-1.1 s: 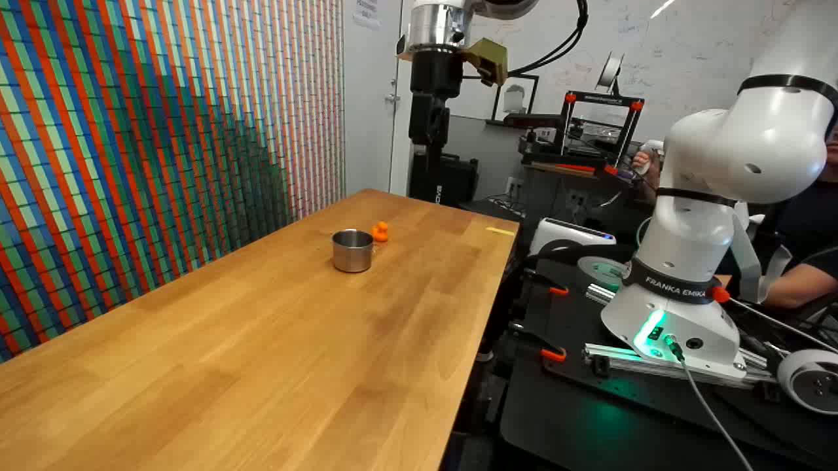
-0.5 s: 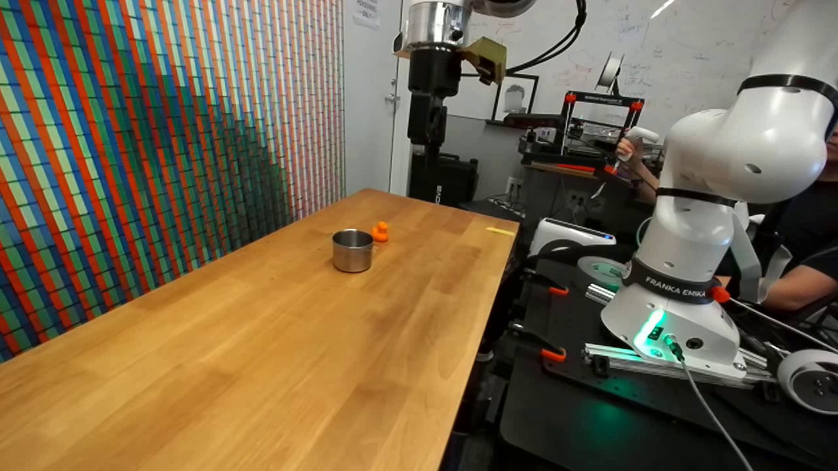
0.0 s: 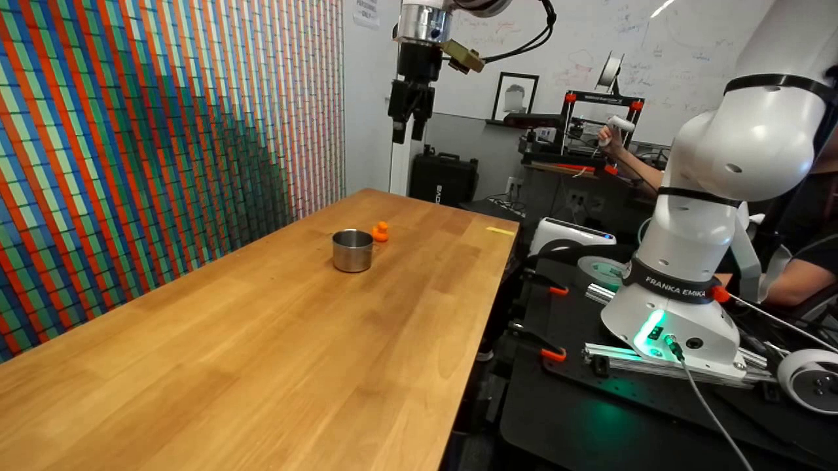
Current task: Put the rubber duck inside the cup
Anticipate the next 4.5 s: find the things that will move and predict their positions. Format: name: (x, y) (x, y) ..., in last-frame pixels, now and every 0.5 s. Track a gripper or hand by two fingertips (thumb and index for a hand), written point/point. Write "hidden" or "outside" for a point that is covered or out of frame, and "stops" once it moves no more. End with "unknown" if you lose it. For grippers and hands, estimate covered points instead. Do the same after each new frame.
orange rubber duck: (380, 233) (380, 233) (380, 233) (380, 233) (380, 233) (380, 232) (379, 229) (353, 220) stops
human hand: (611, 128)/(601, 133) (585, 150)/(575, 155) (567, 164)/(557, 169) (564, 170)/(553, 174) (562, 176)/(551, 180) (561, 177)/(551, 181) (566, 165)/(557, 170) (580, 147)/(569, 152) (573, 159)/(563, 163) (570, 165)/(559, 169)
gripper: (416, 140)/(399, 143) (403, 141)/(383, 147) (389, 183)/(366, 193) (397, 203)/(376, 215) (396, 214)/(374, 227) (390, 224)/(375, 233) (388, 227)/(381, 231) (359, 216)/(352, 219) (351, 211)/(343, 213) (363, 220)/(352, 224)

